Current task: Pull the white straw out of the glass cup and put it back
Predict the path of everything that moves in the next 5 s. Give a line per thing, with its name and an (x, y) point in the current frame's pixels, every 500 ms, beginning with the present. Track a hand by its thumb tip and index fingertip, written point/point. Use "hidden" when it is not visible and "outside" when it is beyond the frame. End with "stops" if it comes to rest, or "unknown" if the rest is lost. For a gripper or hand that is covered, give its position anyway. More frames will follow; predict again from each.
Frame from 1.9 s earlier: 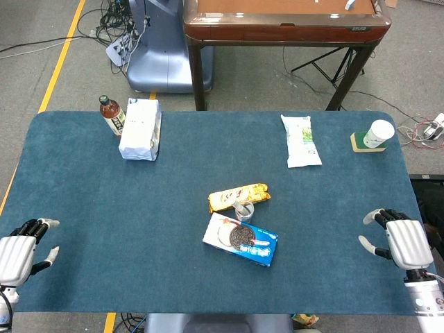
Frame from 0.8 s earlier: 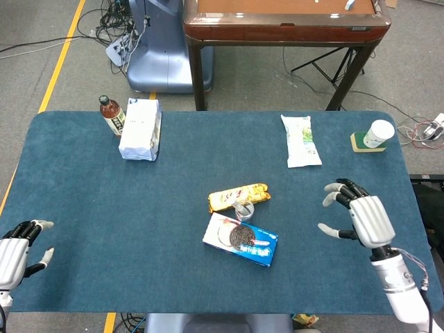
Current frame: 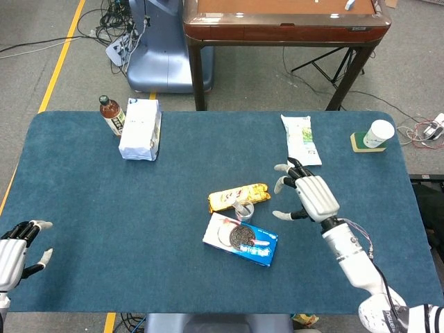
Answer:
white straw: (239, 207) (239, 207) (239, 207) (239, 207) (239, 206) (239, 205) (242, 203) (248, 200) (254, 197) (262, 196) (279, 197)
left robot hand: (51, 249)/(52, 224) (48, 248)/(48, 223) (44, 248)/(43, 223) (43, 248)/(42, 223) (42, 248)/(41, 223) (42, 248)/(41, 223) (41, 247)/(40, 223) (40, 246)/(40, 222) (41, 246)/(40, 222) (42, 247)/(41, 222) (45, 247)/(44, 223)
right robot hand: (273, 212)/(275, 193) (250, 210)/(255, 192) (239, 212)/(242, 195) (236, 211)/(238, 197) (233, 210)/(235, 198) (234, 208)/(237, 197) (238, 205)/(242, 193) (247, 200)/(250, 190) (255, 196)/(257, 187) (263, 197)/(265, 188) (278, 198)/(281, 189)

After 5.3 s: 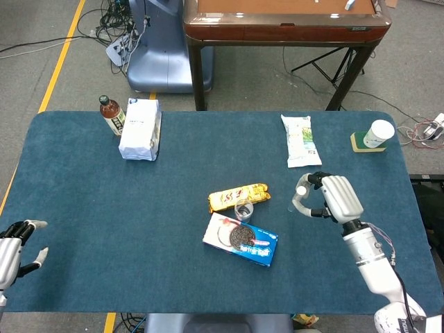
white straw: (296, 198) (291, 203) (293, 205) (294, 203) (295, 208) (293, 203) (295, 203) (297, 202) (296, 202) (284, 199) (260, 197)
right robot hand: (293, 198)/(297, 190) (291, 202)/(293, 194) (292, 205)/(295, 197) (293, 205)/(296, 196) (293, 209)/(296, 200) (293, 205)/(297, 196) (293, 203)/(297, 194) (295, 202)/(299, 193) (294, 201)/(297, 193) (283, 200)/(286, 191) (261, 199)/(265, 190)

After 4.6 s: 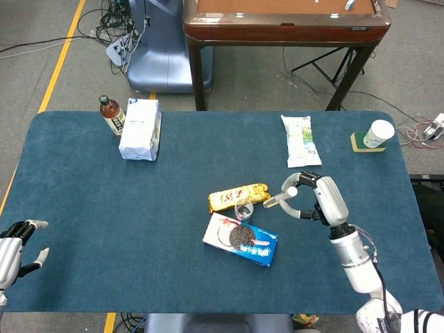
white straw: (280, 198) (255, 197) (250, 198) (247, 201) (246, 204) (246, 206) (246, 207) stops
right robot hand: (280, 200)/(282, 191) (257, 199)/(260, 189) (249, 198)/(251, 190) (246, 202)/(248, 193) (246, 205)/(248, 195) (246, 206)/(248, 196) (244, 208)/(247, 196) (243, 210)/(246, 197) (242, 210)/(246, 198) (243, 214)/(250, 204) (251, 215)/(261, 206)

